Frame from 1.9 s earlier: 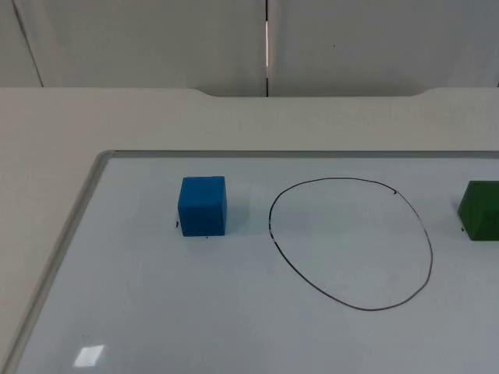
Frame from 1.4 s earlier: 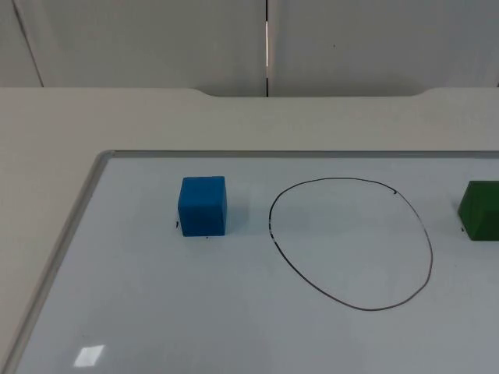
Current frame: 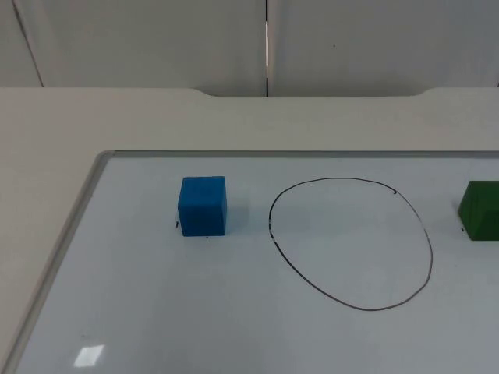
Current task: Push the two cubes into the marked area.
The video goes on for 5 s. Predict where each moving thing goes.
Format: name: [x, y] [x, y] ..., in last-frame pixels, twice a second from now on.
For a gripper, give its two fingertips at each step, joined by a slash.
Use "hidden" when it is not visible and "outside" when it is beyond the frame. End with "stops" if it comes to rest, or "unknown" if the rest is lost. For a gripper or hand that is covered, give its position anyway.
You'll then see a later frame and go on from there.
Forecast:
robot's left gripper: outside outside outside outside outside [28, 172]/[28, 172] [77, 169]/[77, 169] [107, 185]/[107, 185] [159, 178]/[159, 178] [170, 207]/[170, 207] [179, 207]/[179, 207]

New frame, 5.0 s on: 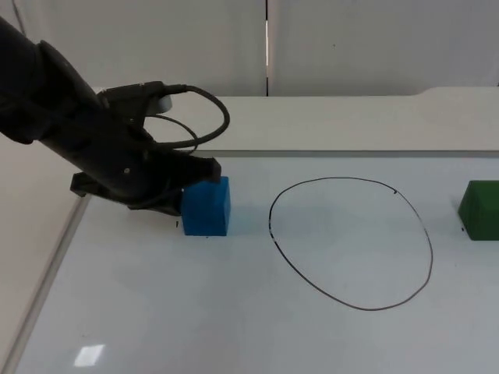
blue cube: [206, 206] [229, 209] [240, 211] [257, 213] [278, 217] [297, 219] [313, 216] [318, 214] stops
robot's left gripper: [179, 207]/[179, 207] [200, 207]/[200, 207] [218, 208]/[218, 208] [227, 210]/[227, 210] [252, 217]/[252, 217] [264, 229]/[264, 229] [282, 234]/[282, 234] [292, 211]/[292, 211] [278, 115]/[278, 115] [232, 62]/[232, 62] [205, 45]/[205, 45]

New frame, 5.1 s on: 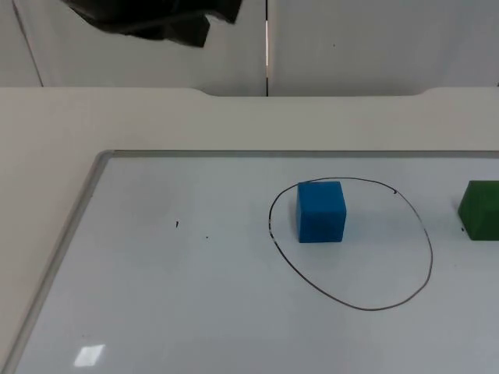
robot's left gripper: [196, 26]/[196, 26] [121, 58]/[121, 58] outside outside stops

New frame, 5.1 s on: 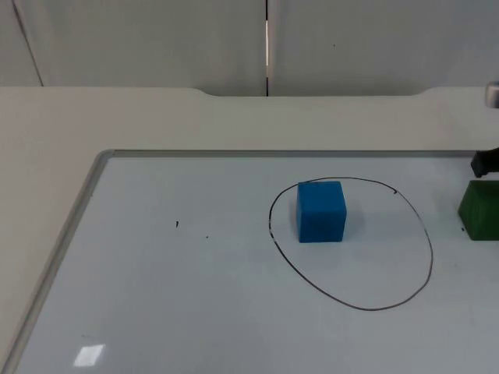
green cube: [490, 210] [486, 210] [480, 211] [467, 211] [458, 210] [432, 208] [407, 206] [395, 206] [379, 206] stops
robot's right gripper: outside outside outside outside outside [478, 212]/[478, 212] [450, 206]/[451, 206] [440, 203]/[440, 203] [423, 196]/[423, 196] [460, 142]/[460, 142] outside

